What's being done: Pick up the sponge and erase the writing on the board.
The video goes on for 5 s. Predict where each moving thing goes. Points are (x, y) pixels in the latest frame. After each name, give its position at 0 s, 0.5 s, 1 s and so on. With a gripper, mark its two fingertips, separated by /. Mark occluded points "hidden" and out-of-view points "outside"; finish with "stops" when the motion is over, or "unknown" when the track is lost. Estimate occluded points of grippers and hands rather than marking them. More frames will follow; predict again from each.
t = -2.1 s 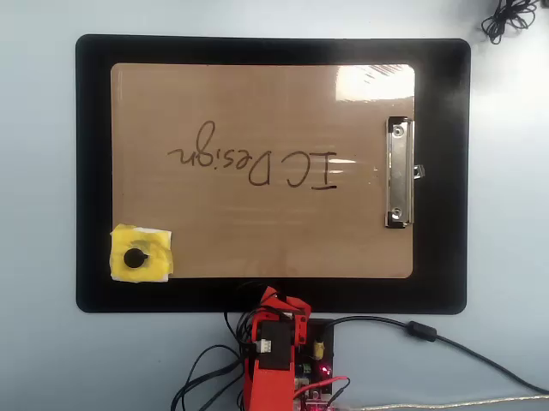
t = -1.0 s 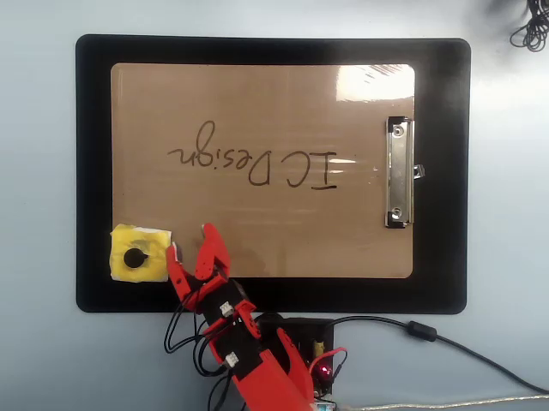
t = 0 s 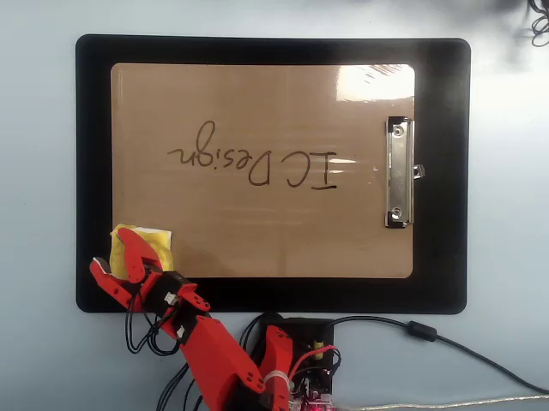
yellow sponge with black knob: (141, 253) (141, 253) (139, 253) (182, 222) (274, 188) (321, 201) (317, 212) (317, 199) (320, 171) (320, 185) (319, 210)
red robot gripper: (95, 259)/(119, 229) (115, 264)/(135, 234) (119, 266)/(134, 241) (165, 229)/(180, 211) (256, 183)/(280, 178) (307, 189)/(331, 190) (311, 194)/(330, 196) (314, 176)/(331, 179) (317, 147)/(334, 150) (317, 161)/(334, 164) (317, 186)/(333, 189)

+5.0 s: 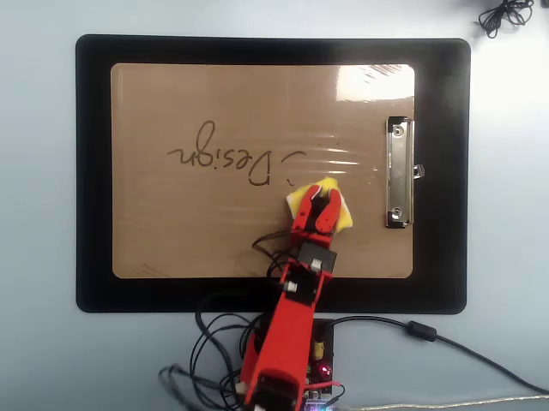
yellow sponge with black knob: (319, 210) (305, 156) (295, 156) (285, 171) (274, 186) (269, 196) (264, 204) (264, 196) (263, 187) (262, 177) (257, 161)
red robot gripper: (317, 186)/(333, 189) (301, 134)/(317, 137) (290, 134)/(306, 136) (278, 149)/(295, 150) (265, 165)/(282, 166) (259, 176)/(276, 175) (256, 184)/(272, 183) (255, 176)/(271, 175) (254, 168)/(271, 167) (252, 158)/(269, 158) (247, 140)/(264, 140)

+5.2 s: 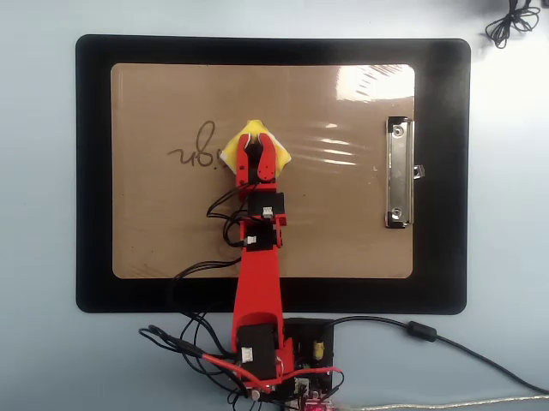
yellow sponge with black knob: (255, 155) (246, 211) (238, 215) (232, 214) (229, 217) (220, 198) (203, 146) (203, 162) (203, 178) (203, 193) (202, 189)
red robot gripper: (245, 134)/(262, 134) (233, 191)/(251, 189) (225, 195)/(242, 192) (218, 194)/(235, 190) (215, 197)/(232, 193) (206, 178)/(224, 174) (190, 124)/(208, 122) (190, 140)/(207, 138) (189, 157)/(207, 154) (189, 173)/(207, 170) (187, 169)/(205, 165)

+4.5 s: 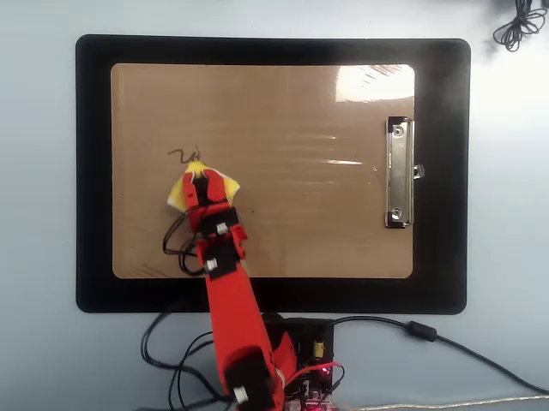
yellow sponge with black knob: (203, 193) (202, 189) (200, 184) (180, 165) (156, 141) (157, 163) (155, 192) (149, 223) (144, 254) (143, 260) (143, 260)
red robot gripper: (189, 173)/(207, 170) (187, 169)/(205, 165) (184, 165)/(201, 161) (163, 146)/(181, 142) (138, 120)/(156, 116) (139, 143)/(157, 139) (132, 172)/(155, 166) (120, 200)/(150, 193) (108, 227)/(146, 219) (164, 250)/(193, 244) (238, 272)/(254, 268)

